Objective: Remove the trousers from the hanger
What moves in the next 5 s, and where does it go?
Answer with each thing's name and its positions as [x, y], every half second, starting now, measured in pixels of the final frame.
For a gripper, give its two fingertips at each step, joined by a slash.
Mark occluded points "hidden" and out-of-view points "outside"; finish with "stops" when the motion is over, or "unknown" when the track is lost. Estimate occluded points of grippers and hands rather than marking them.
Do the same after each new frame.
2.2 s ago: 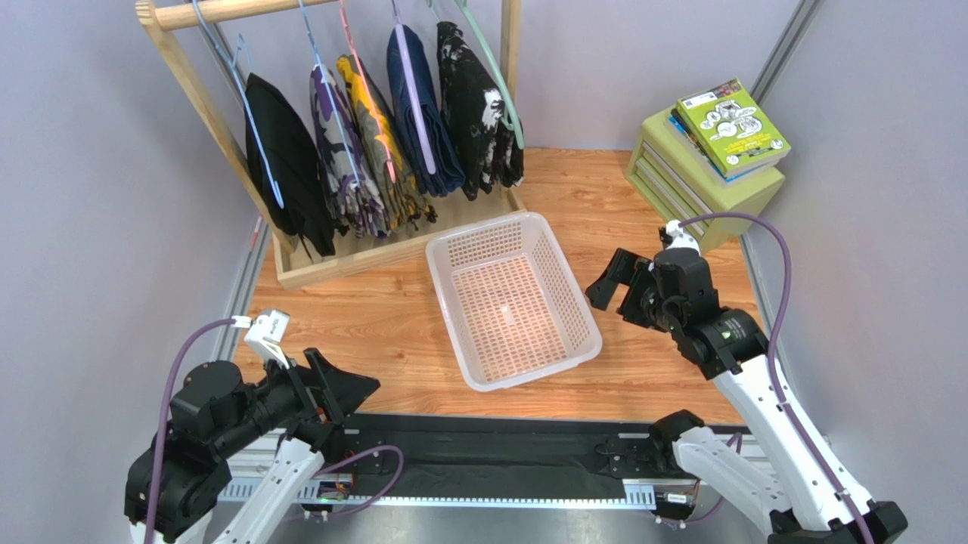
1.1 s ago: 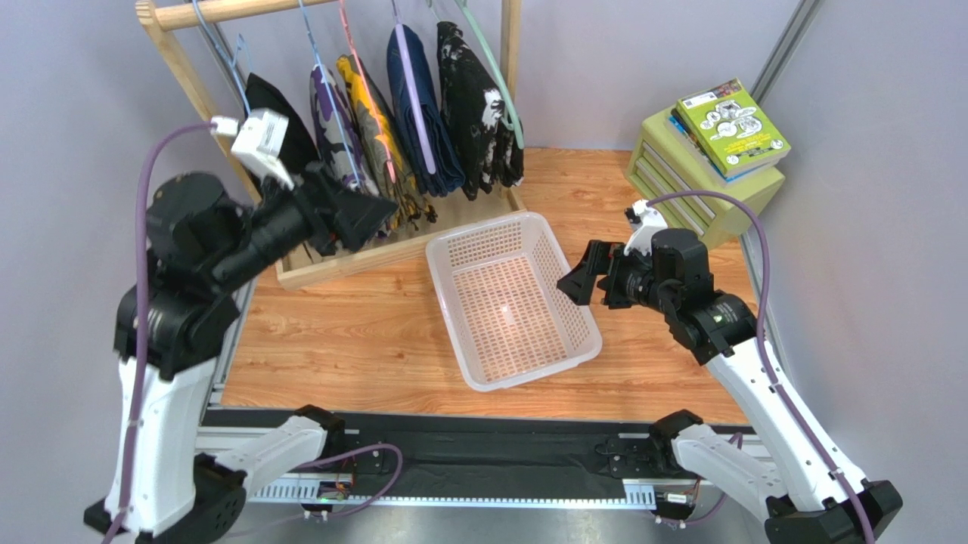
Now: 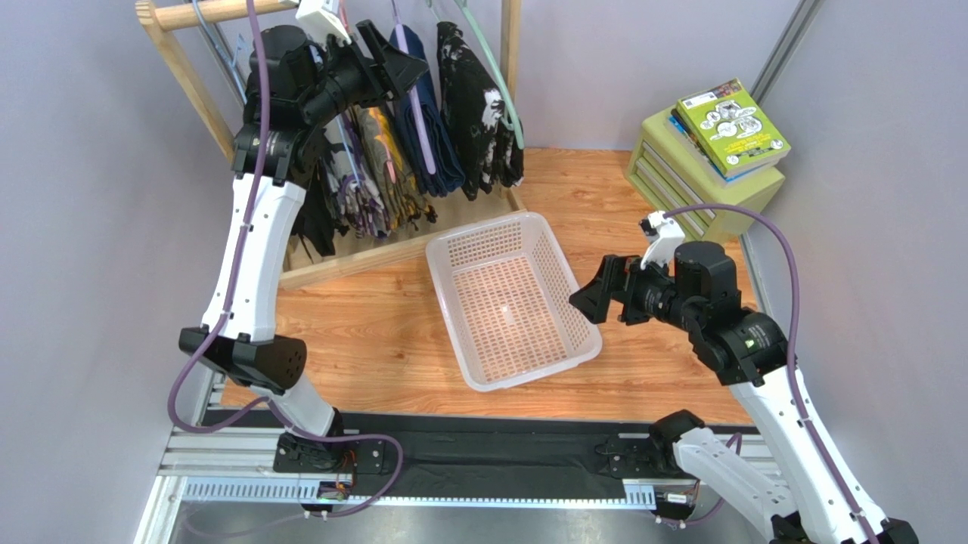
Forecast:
navy blue trousers: [423, 115] [421, 109] [413, 100] [407, 98] [395, 125] [377, 185] [356, 245] [347, 262] [352, 264] stops
lilac plastic hanger: [414, 94] [409, 91] [398, 85] [388, 84] [370, 112] [343, 176] [325, 236] [315, 256] stops
robot's left gripper: [400, 68]/[426, 63] [423, 73]/[426, 71] [423, 68]/[424, 67] [420, 57]/[421, 56] [391, 114]/[392, 114] [376, 184]/[376, 184] [351, 233]/[351, 232] [349, 239]/[349, 238] [348, 239]/[348, 238] [349, 240]/[350, 239] [357, 249]/[357, 248]
robot's right gripper: [570, 296]/[607, 296] [575, 302]/[611, 301] [575, 304]/[612, 302] [575, 301]/[612, 300] [573, 301]/[610, 299] [530, 321]/[567, 305] [433, 332]/[471, 293] [352, 329]/[386, 280] [325, 339]/[359, 291] [330, 299]/[357, 271] [331, 311]/[364, 271]

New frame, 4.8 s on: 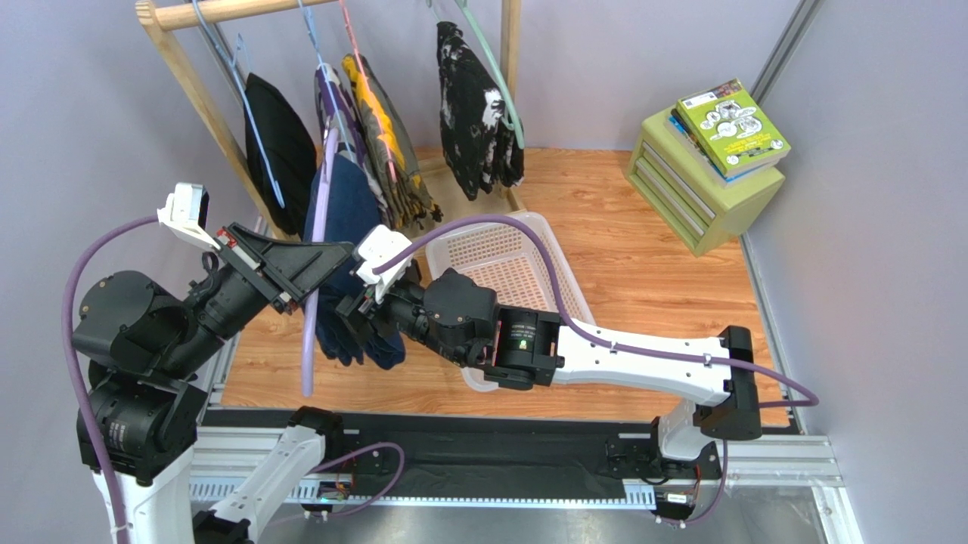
navy blue trousers: [355, 264] [365, 263] [367, 262] [371, 260] [357, 250] [351, 260] [347, 274] [363, 246] [385, 184] [535, 222] [566, 255]
lilac plastic hanger: [316, 258] [326, 258] [329, 256] [331, 254] [326, 247] [315, 253] [306, 254] [300, 247] [286, 255] [276, 260] [274, 255]
robot's left gripper: [352, 243]/[352, 242] [360, 252]/[360, 252] [363, 250]/[363, 250] [365, 252]/[365, 252] [362, 248]/[363, 248] [347, 246]/[348, 245] [338, 251]/[338, 251] [324, 250]/[324, 250] [318, 250]/[318, 250] [313, 259]/[314, 259] [315, 265]/[315, 265]
robot's right gripper: [329, 299]/[361, 265] [337, 310]/[370, 267] [345, 301]/[378, 252] [346, 303]/[376, 250] [328, 276]/[365, 237] [340, 249]/[341, 249] [353, 237]/[354, 237] [386, 193]/[386, 193] [434, 114]/[434, 114] [588, 126]/[589, 126] [564, 217]/[565, 217]

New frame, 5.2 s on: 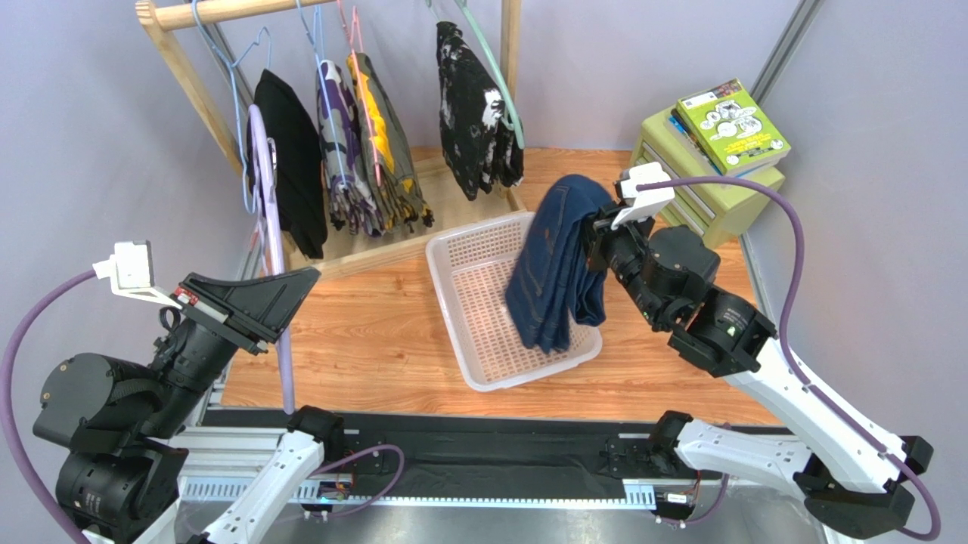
navy blue trousers: [560, 263] [537, 286] [484, 306] [479, 303] [473, 301] [467, 302] stops
lilac plastic hanger: [274, 252] [278, 249] [283, 246] [289, 234] [281, 215] [248, 209] [231, 201] [228, 196] [237, 197] [267, 199] [311, 216]
robot's left gripper: [315, 265]/[316, 265] [324, 264]/[325, 264] [321, 266]/[322, 266] [327, 255]/[327, 255] [333, 222]/[333, 222] [297, 214]/[298, 214] [291, 215]/[292, 215] [283, 228]/[284, 228] [302, 236]/[303, 237] [322, 248]/[323, 249] [320, 249]/[336, 269]
robot's right gripper: [576, 215]/[576, 215] [515, 243]/[515, 243] [476, 277]/[483, 275] [479, 297]/[517, 284] [447, 328]/[481, 289] [320, 335]/[349, 296] [276, 334]/[299, 306] [263, 362]/[281, 334] [270, 375]/[285, 347] [280, 355]/[282, 350] [295, 368]/[295, 368]

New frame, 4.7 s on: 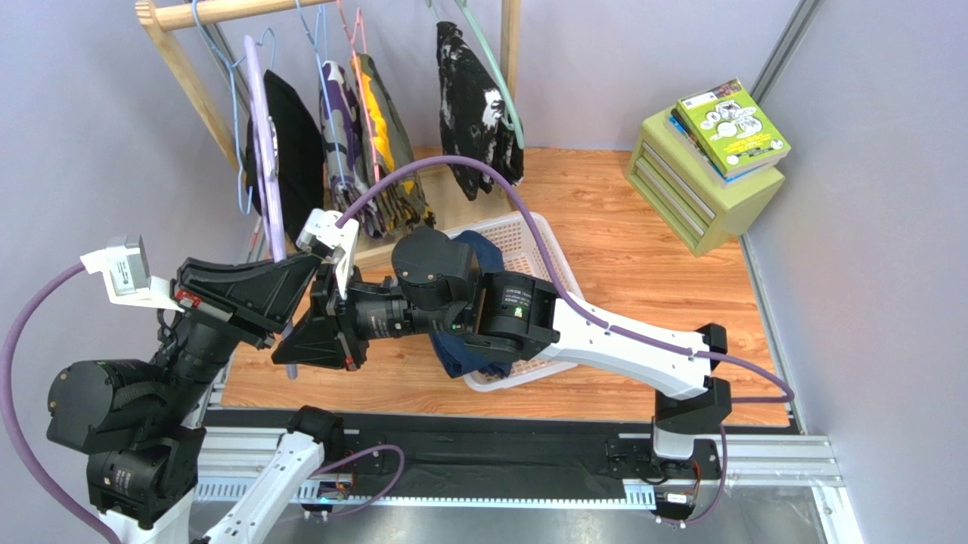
lilac plastic hanger: [271, 199] [350, 232] [425, 210] [408, 164] [400, 108] [395, 112] [395, 116] [394, 117] [378, 128] [370, 149] [359, 140]
robot's left gripper: [319, 249]/[321, 251] [309, 260]/[332, 292] [280, 272]/[310, 312] [286, 273]/[316, 310] [304, 269]/[331, 300] [362, 194]/[384, 203] [357, 185]/[381, 194] [369, 181]/[382, 186] [358, 182]/[364, 183] [338, 174]/[344, 174] [318, 129]/[325, 130]
robot's right gripper: [279, 355]/[279, 355] [336, 365]/[336, 365] [411, 307]/[411, 307] [393, 236]/[393, 236] [376, 155]/[376, 155] [368, 157]/[368, 157] [367, 155]/[367, 155] [360, 164]/[360, 164] [354, 160]/[363, 171] [413, 161]/[431, 166] [466, 185]/[487, 184]

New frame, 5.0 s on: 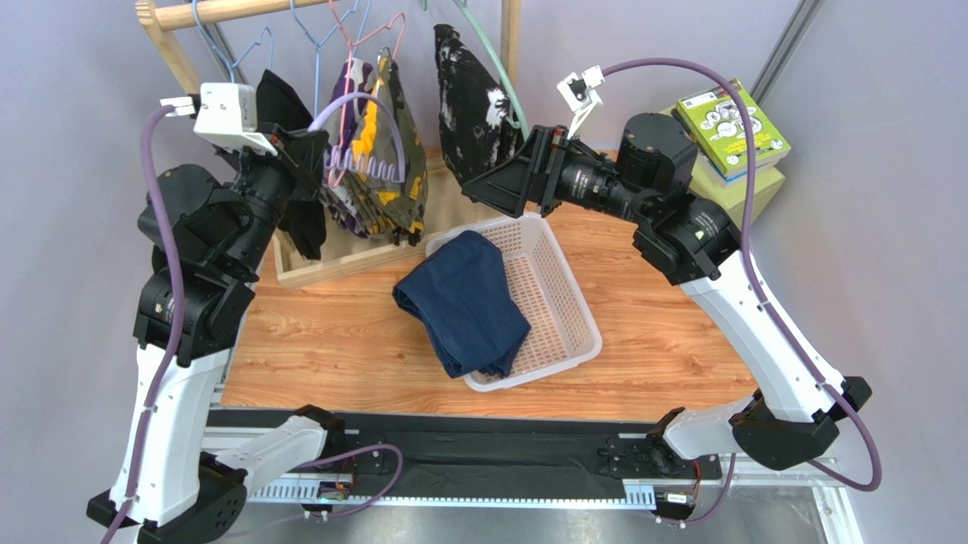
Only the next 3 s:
lilac plastic hanger: [360, 142] [344, 89] [339, 50] [351, 75] [373, 86] stops
robot's left gripper: [318, 129]/[325, 130] [302, 76]/[309, 76] [279, 30]/[286, 29] [325, 70]/[331, 69] [329, 140]/[370, 142] [374, 242]/[403, 267] [417, 324]/[424, 351]
robot's right gripper: [466, 185]/[487, 184] [463, 196]/[487, 196] [467, 197]/[492, 197] [477, 206]/[502, 204] [494, 252]/[522, 251] [531, 305]/[563, 304] [556, 322]/[583, 329]

